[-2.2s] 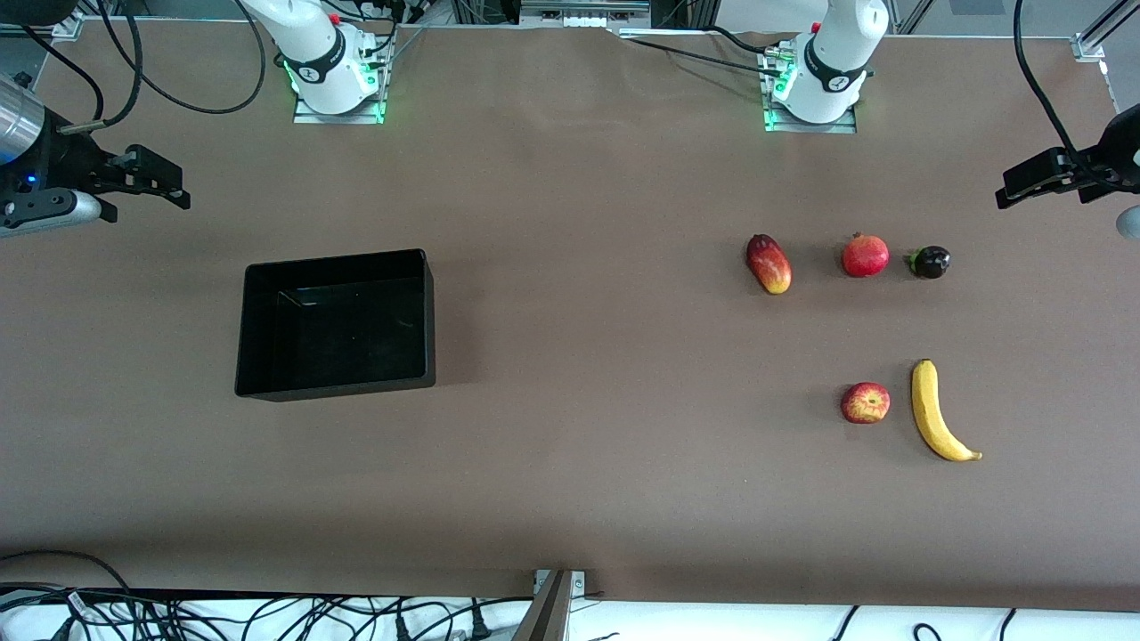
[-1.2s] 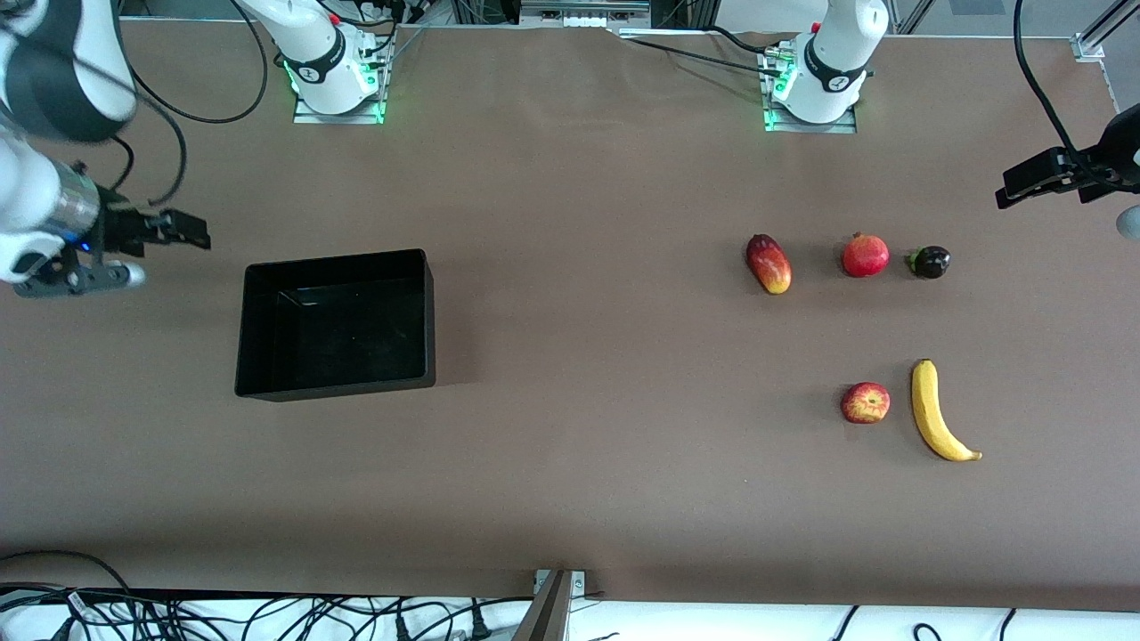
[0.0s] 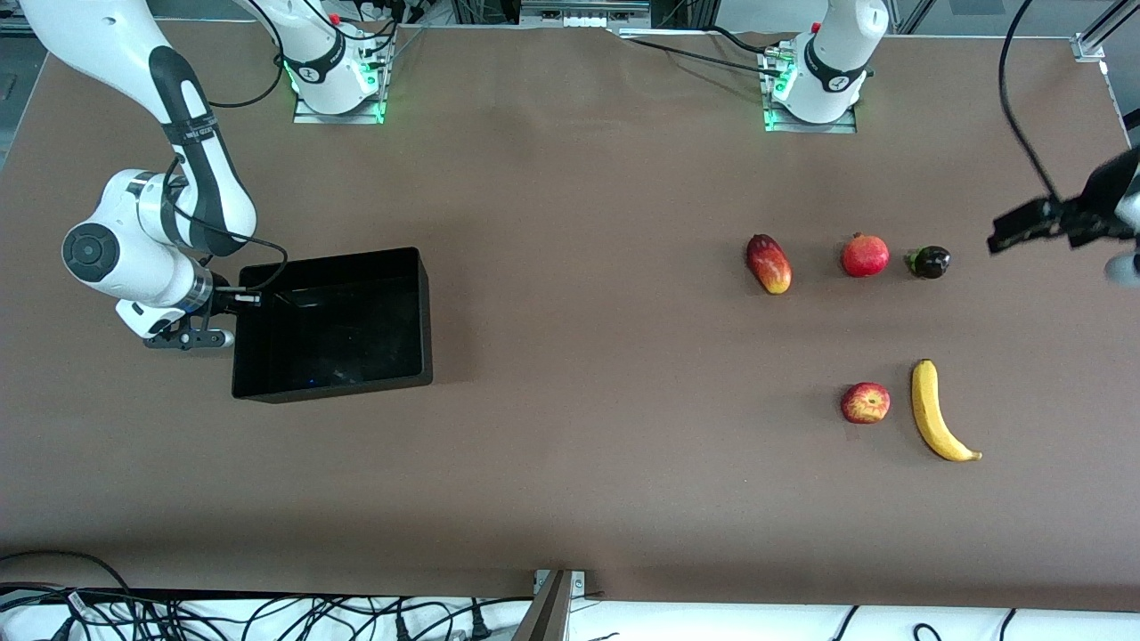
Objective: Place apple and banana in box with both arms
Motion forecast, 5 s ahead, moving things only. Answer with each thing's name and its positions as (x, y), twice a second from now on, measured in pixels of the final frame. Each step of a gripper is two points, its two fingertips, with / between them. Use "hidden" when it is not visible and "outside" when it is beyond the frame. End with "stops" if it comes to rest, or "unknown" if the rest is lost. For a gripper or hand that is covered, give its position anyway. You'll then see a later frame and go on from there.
black box: (331, 326) (359, 337) (480, 329) (602, 323) (648, 320) (664, 319) stops
red-yellow apple: (866, 402) (866, 402) (866, 402) (866, 402) (862, 404) (859, 395) (814, 357) hidden hidden hidden hidden
robot's left gripper: (991, 249)/(1064, 244) (935, 377)/(996, 371) (880, 426)/(931, 418) (839, 419)/(884, 410) (834, 411)/(876, 402) (837, 409)/(868, 403) (808, 363)/(844, 352) (691, 319)/(727, 309) (618, 296)/(651, 288) stops
robot's right gripper: (238, 311)/(256, 311) (273, 317)/(276, 316) (384, 315)/(387, 314) (518, 294)/(520, 293) (571, 289)/(573, 289) (567, 297)/(585, 297) (431, 324)/(487, 329) (251, 265)/(313, 268) (139, 212)/(199, 211) (139, 204)/(204, 203) (127, 211)/(194, 210)

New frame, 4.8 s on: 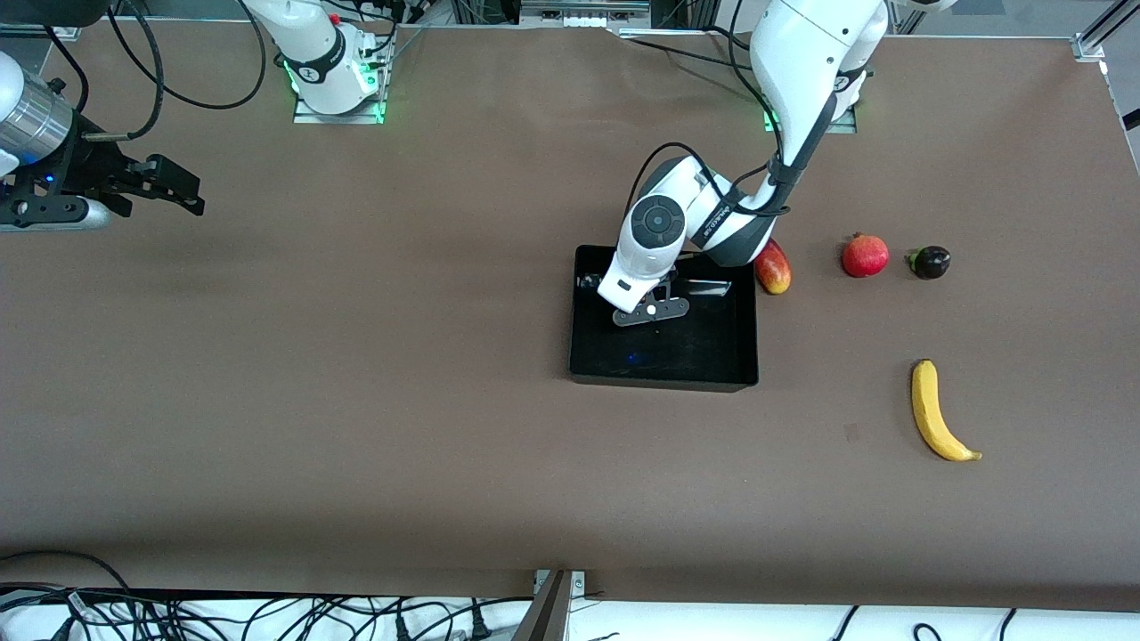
yellow banana: (935, 415) (935, 415) (935, 415) (935, 415) (935, 415) (932, 418) (892, 409) (810, 373) (728, 337) (699, 334) (696, 341)
robot's left gripper: (614, 293)/(647, 287) (622, 282)/(667, 269) (765, 300)/(822, 293) (955, 359)/(1014, 368) (927, 409)/(980, 418) (921, 419)/(950, 423) (873, 409)/(890, 410) (780, 340)/(799, 340) (700, 330)/(719, 331) (676, 338)/(693, 339) (667, 340)/(684, 341)

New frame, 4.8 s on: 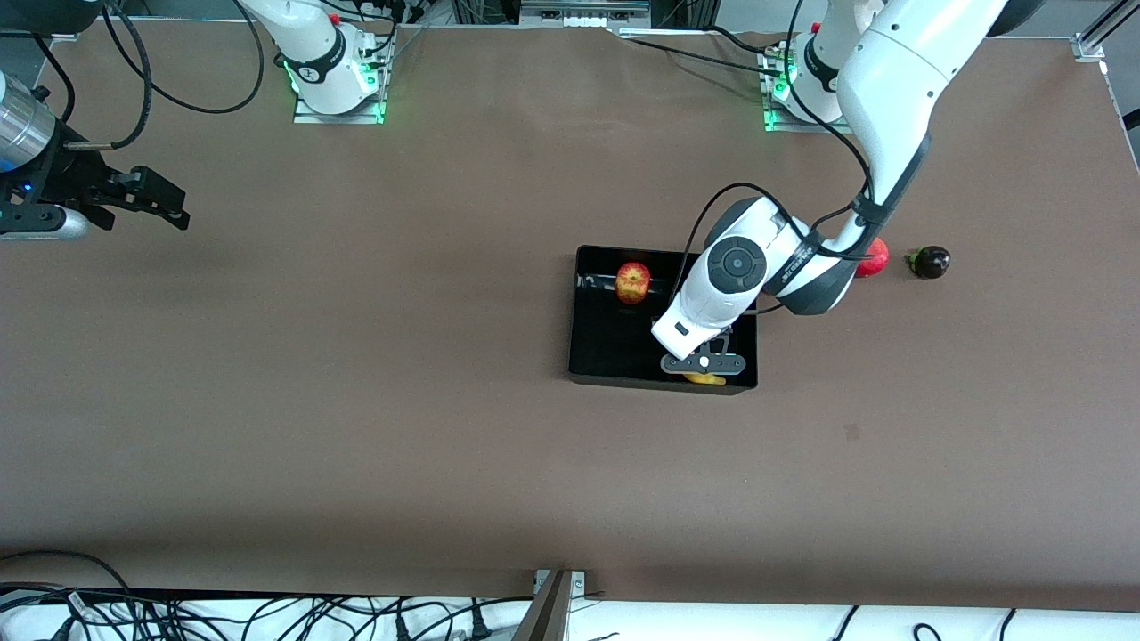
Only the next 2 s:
robot's left gripper: (671, 340)/(688, 341) (665, 337)/(686, 337) (681, 328)/(728, 321) (754, 311)/(811, 303) (914, 265)/(980, 274)

